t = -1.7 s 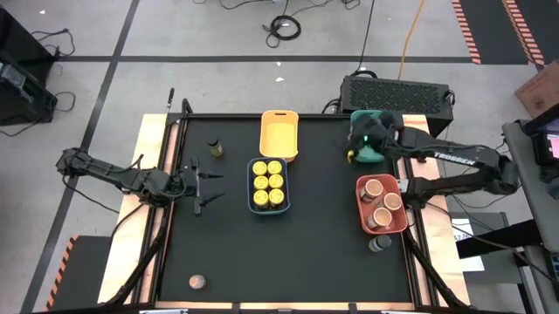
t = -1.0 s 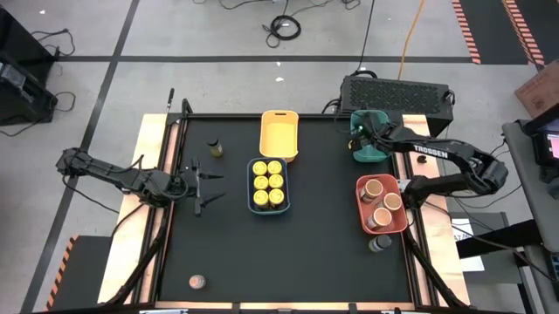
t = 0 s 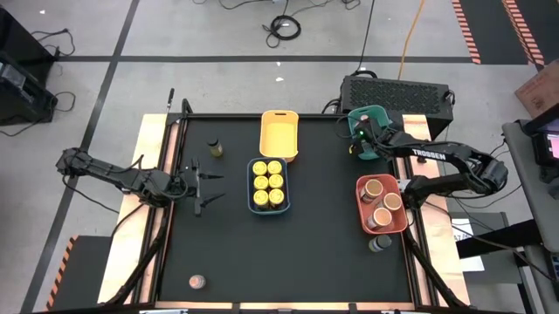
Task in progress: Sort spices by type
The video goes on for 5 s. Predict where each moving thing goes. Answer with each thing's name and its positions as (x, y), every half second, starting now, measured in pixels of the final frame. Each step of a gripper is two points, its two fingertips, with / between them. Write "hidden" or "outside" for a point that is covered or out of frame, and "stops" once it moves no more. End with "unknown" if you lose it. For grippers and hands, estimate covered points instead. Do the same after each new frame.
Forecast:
left gripper: (224, 176)/(225, 193) (224, 176)/(225, 193) (224, 177)/(225, 193) (223, 183)/(223, 199) (219, 213)/(216, 227) (215, 243)/(209, 256) (206, 263)/(197, 276) (196, 272)/(181, 284) (192, 273)/(177, 287) stops
right gripper: (361, 136)/(363, 148) (352, 137)/(354, 151) (344, 137)/(345, 153) (334, 142)/(334, 159) (317, 162)/(316, 180) (300, 182)/(299, 201) (279, 198)/(276, 218) (259, 218)/(259, 240) (252, 221)/(252, 242) (245, 223)/(244, 245) (251, 228)/(248, 252)

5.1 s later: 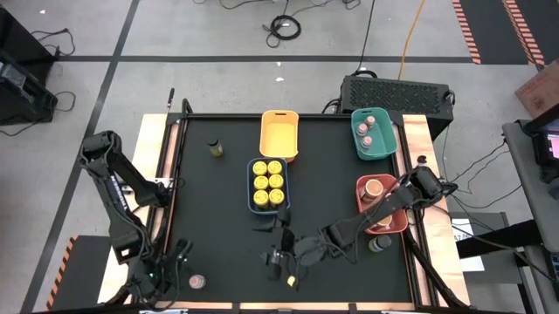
pink-capped spice bottle: (197, 282) (197, 282) (197, 282) (198, 282) (200, 280) (209, 271) (226, 246) (237, 230) (253, 237) (276, 240) (286, 238)
left gripper: (190, 272)/(175, 289) (195, 272)/(180, 289) (200, 273)/(186, 289) (204, 274)/(191, 288) (205, 275)/(197, 285) (213, 266)/(205, 277) (231, 241)/(223, 252) (242, 226)/(234, 236) (257, 233)/(250, 242) (280, 235)/(273, 245) (291, 233)/(282, 244)
right gripper: (252, 229)/(249, 253) (252, 230)/(249, 253) (252, 231)/(250, 254) (252, 231)/(250, 254) (252, 231)/(250, 254) (253, 226)/(250, 248) (254, 200)/(253, 222) (277, 180)/(277, 200) (300, 185)/(302, 203) (304, 193)/(309, 210) (304, 193)/(310, 211)

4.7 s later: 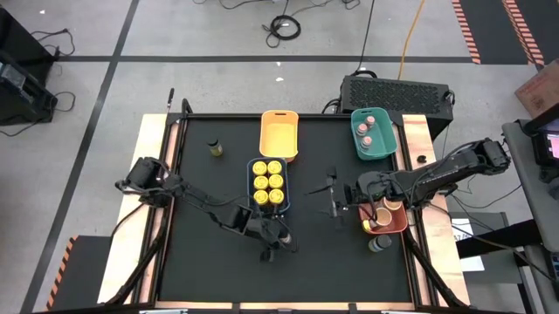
pink-capped spice bottle: (285, 237) (286, 239) (288, 240) (288, 240) (288, 240) (288, 240) (288, 240) (288, 240) (295, 236) (315, 196) hidden
left gripper: (289, 233)/(282, 243) (292, 233)/(283, 245) (294, 234)/(283, 247) (282, 222)/(272, 238) (244, 187)/(239, 208) (237, 180)/(235, 201) (229, 172)/(231, 195) stops
right gripper: (304, 194)/(310, 211) (304, 193)/(310, 211) (304, 193)/(310, 210) (301, 202)/(308, 220) (287, 222)/(295, 244) (286, 226)/(293, 247) (285, 231)/(290, 249) (285, 234)/(290, 247) (291, 230)/(296, 242) (312, 190)/(315, 202) (346, 141)/(347, 151)

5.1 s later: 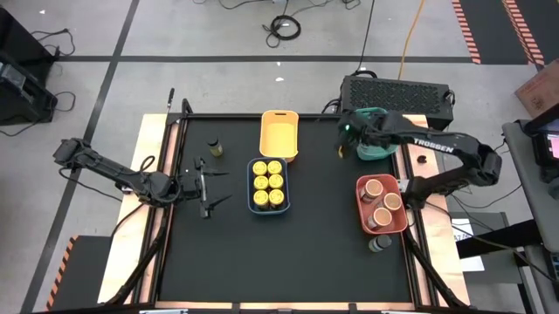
right gripper: (353, 131)/(354, 141) (360, 131)/(360, 142) (366, 131)/(367, 142) (371, 131)/(372, 142) (372, 131)/(373, 143) (373, 130)/(374, 144) (365, 126)/(366, 142) (338, 138)/(336, 154) (320, 183)/(320, 200) (336, 226)/(341, 243) (359, 243)/(368, 260)

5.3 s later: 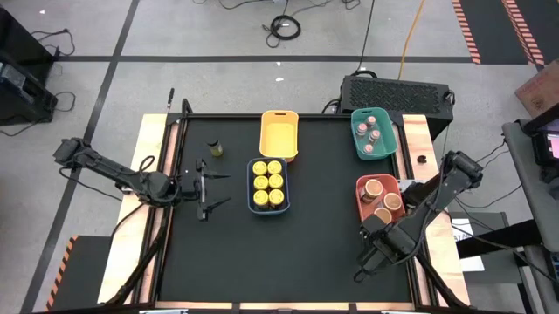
black-capped gray spice bottle: hidden hidden hidden hidden (328, 245) (298, 185) (285, 141) (285, 127) stops
left gripper: (231, 176)/(231, 198) (231, 176)/(231, 198) (231, 176)/(231, 198) (231, 176)/(231, 198) (231, 176)/(231, 198) (231, 176)/(231, 198) (231, 170)/(233, 191) (226, 155)/(233, 175) (223, 142)/(232, 161) (222, 137)/(233, 154) (222, 136)/(233, 154)
right gripper: (366, 240)/(376, 256) (372, 237)/(381, 253) (374, 238)/(382, 250) (372, 240)/(379, 252) (336, 239)/(343, 251) (297, 179)/(302, 190) (284, 135)/(289, 145) (282, 122)/(289, 130) stops

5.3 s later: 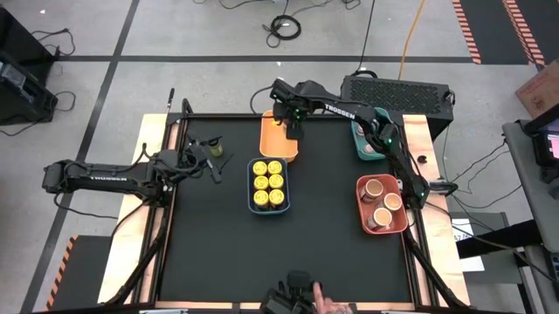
black-capped green spice bottle: (215, 147) (215, 147) (215, 147) (215, 147) (215, 147) (215, 147) hidden hidden hidden hidden (241, 138)
left gripper: (222, 136)/(233, 154) (221, 136)/(232, 154) (216, 137)/(225, 155) (215, 139)/(223, 155) (214, 140)/(222, 155) (213, 141)/(221, 155) (213, 142)/(220, 155) (214, 143)/(220, 154) (215, 143)/(221, 153) (227, 137)/(232, 148) (238, 132)/(243, 143)
right gripper: (281, 120)/(293, 133) (277, 118)/(290, 131) (262, 130)/(277, 140) (248, 137)/(266, 146) (246, 138)/(264, 146) (245, 139)/(264, 146) (245, 139)/(264, 146) (245, 139)/(264, 146) (253, 143)/(272, 148) (270, 136)/(283, 143) (281, 126)/(289, 137)

